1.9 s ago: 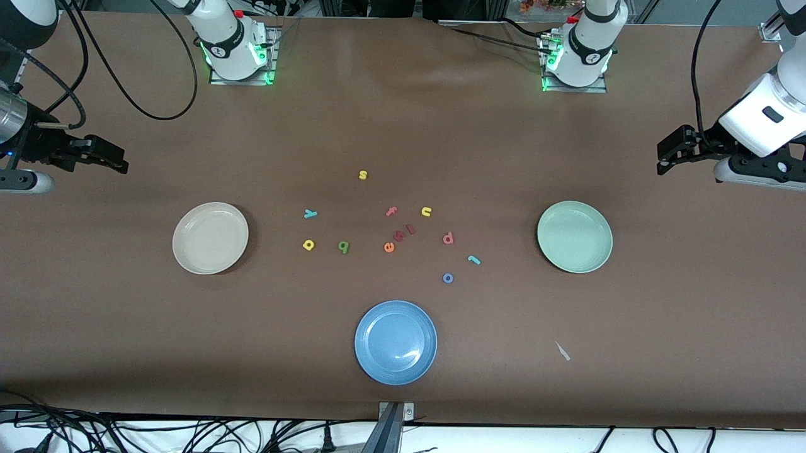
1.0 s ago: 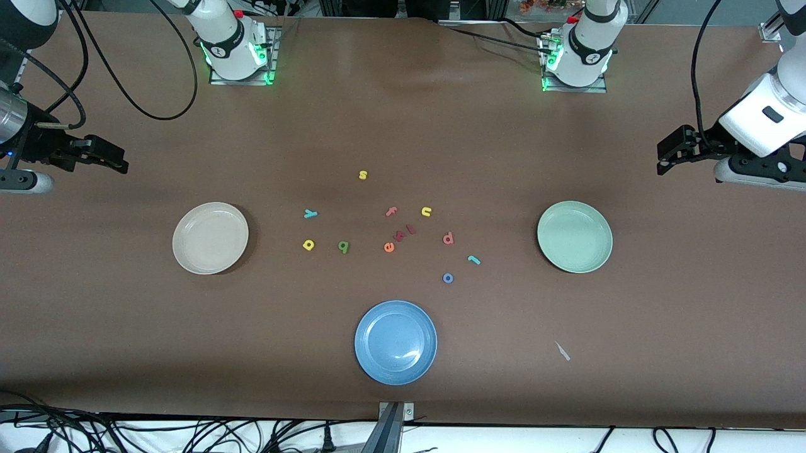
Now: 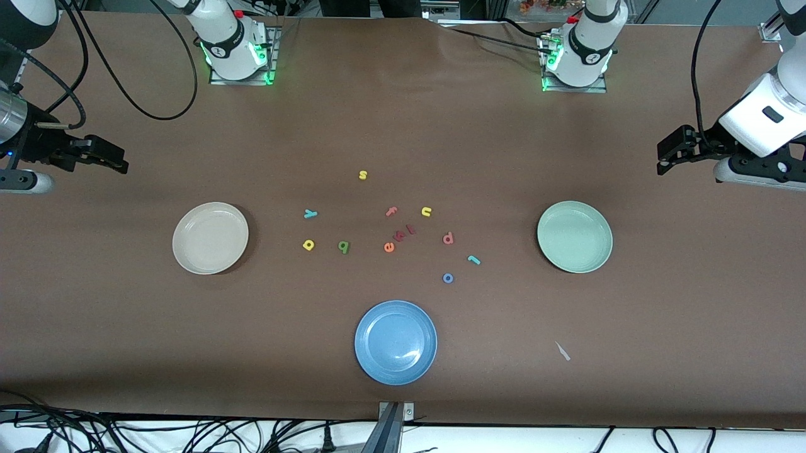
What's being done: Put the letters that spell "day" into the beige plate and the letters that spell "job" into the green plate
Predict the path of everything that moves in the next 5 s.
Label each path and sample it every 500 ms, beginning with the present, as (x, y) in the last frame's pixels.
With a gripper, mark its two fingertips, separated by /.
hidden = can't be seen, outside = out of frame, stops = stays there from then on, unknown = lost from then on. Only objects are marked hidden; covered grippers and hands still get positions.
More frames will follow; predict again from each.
robot's left gripper: (660, 170)/(714, 177) (660, 170)/(714, 177) (660, 170)/(714, 177) (660, 170)/(714, 177) (660, 170)/(714, 177) (660, 170)/(714, 177) (660, 170)/(714, 177) (659, 170)/(713, 176) (638, 169)/(688, 178) (587, 192)/(631, 203) (519, 236)/(557, 230)
robot's right gripper: (77, 168)/(125, 169) (77, 168)/(125, 169) (77, 168)/(125, 169) (77, 168)/(125, 169) (77, 168)/(125, 169) (77, 168)/(125, 169) (77, 168)/(125, 169) (77, 167)/(125, 169) (97, 170)/(144, 170) (140, 192)/(184, 189) (160, 202)/(201, 200)

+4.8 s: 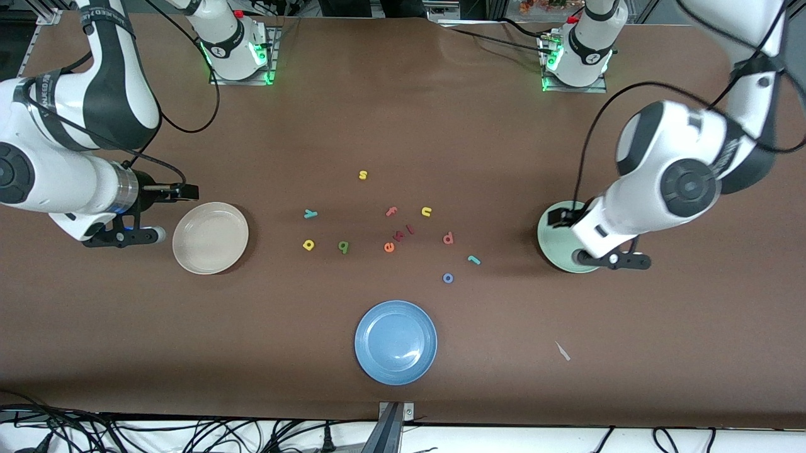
robot's left gripper: (555, 222)/(596, 225) (495, 249)/(527, 233) (488, 254)/(511, 230) (484, 272)/(501, 244) (467, 263)/(480, 240) (470, 261)/(478, 247) (469, 265)/(476, 252) (471, 261)/(472, 259) (473, 268)/(475, 266) (494, 261)/(497, 260) (540, 247)/(543, 246)
robot's right gripper: (153, 199)/(194, 197) (183, 211)/(223, 209) (241, 219)/(278, 225) (273, 220)/(304, 233) (295, 223)/(323, 238) (295, 227)/(322, 242) (295, 229)/(322, 244) (294, 231)/(320, 245) (298, 234)/(318, 246) (301, 237)/(317, 246) (303, 239)/(315, 246)

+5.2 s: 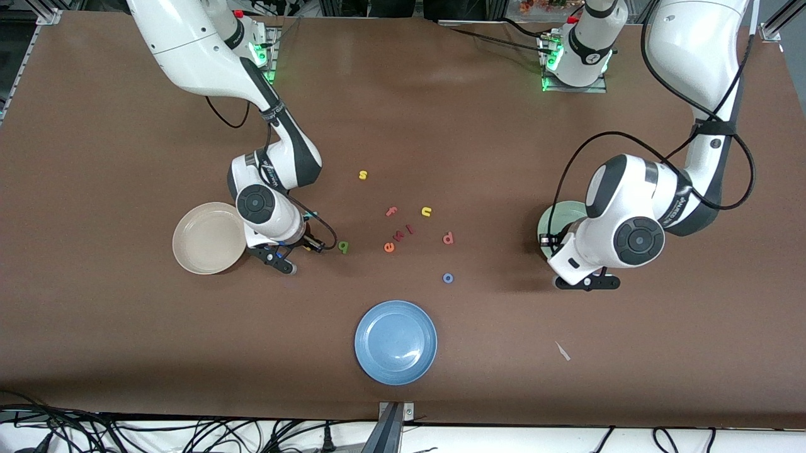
yellow letter with loop: (309, 244) (309, 244) (309, 244) (293, 246) (265, 247) (237, 244) (213, 240) hidden (209, 253) stops
robot's left gripper: (554, 238)/(557, 238) (571, 229)/(574, 229) (573, 222)/(575, 222) (569, 221)/(572, 222) (563, 222)/(577, 224) (536, 217)/(570, 223) (484, 205)/(520, 209) (451, 217)/(486, 224) (445, 238)/(475, 246) (434, 237)/(462, 241) (439, 240)/(460, 243)
robot's right gripper: (304, 240)/(314, 246) (305, 241)/(314, 246) (306, 242)/(314, 246) (298, 244)/(306, 247) (262, 244)/(272, 245) (222, 239)/(232, 238) (205, 239)/(220, 235) (201, 231)/(235, 228) (236, 218)/(267, 226) (268, 208)/(293, 228) (279, 204)/(301, 228)

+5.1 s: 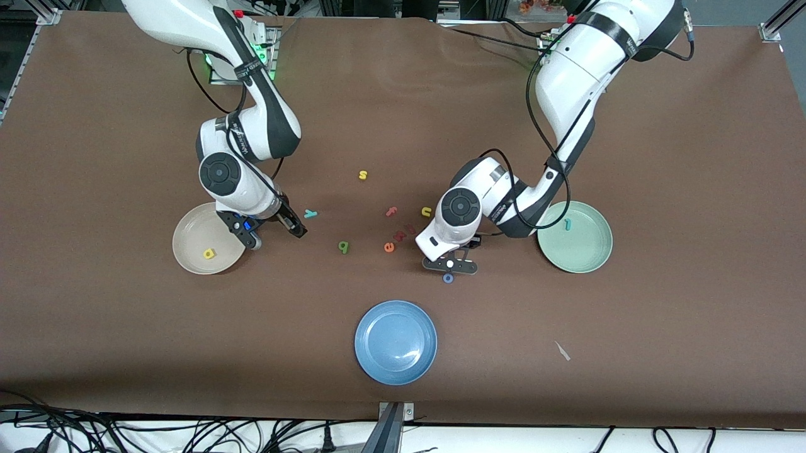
robot's left gripper: (440, 240)/(460, 243) (439, 236)/(457, 237) (443, 236)/(452, 236) (473, 241)/(483, 242) (550, 245)/(560, 247) (559, 239)/(568, 241) (549, 233)/(570, 238) (521, 239)/(556, 251) (468, 254)/(502, 269) (443, 278)/(473, 287) (430, 272)/(454, 281)
robot's right gripper: (279, 205)/(301, 229) (295, 207)/(308, 236) (311, 203)/(322, 233) (310, 201)/(320, 229) (308, 198)/(316, 226) (307, 197)/(315, 225) (304, 199)/(312, 227) (307, 199)/(315, 226) (308, 201)/(315, 225) (309, 205)/(315, 224) (310, 209)/(314, 222)

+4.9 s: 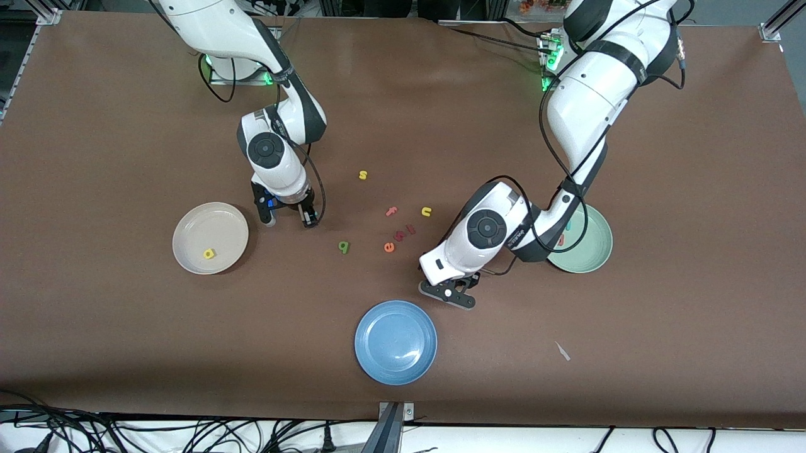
robot's left gripper: (428, 272)/(454, 281) (438, 273)/(458, 281) (443, 273)/(453, 277) (450, 276)/(458, 279) (495, 262)/(504, 264) (547, 251)/(557, 255) (571, 245)/(580, 249) (567, 245)/(576, 249) (567, 243)/(575, 247) (576, 237)/(585, 241) (582, 228)/(590, 232)
robot's right gripper: (310, 208)/(314, 223) (310, 211)/(313, 220) (311, 212)/(313, 218) (311, 213)/(313, 218) (306, 216)/(309, 220) (287, 212)/(292, 214) (244, 218)/(250, 218) (214, 227)/(219, 225) (207, 234)/(212, 232) (200, 237)/(222, 229) (197, 235)/(232, 226)

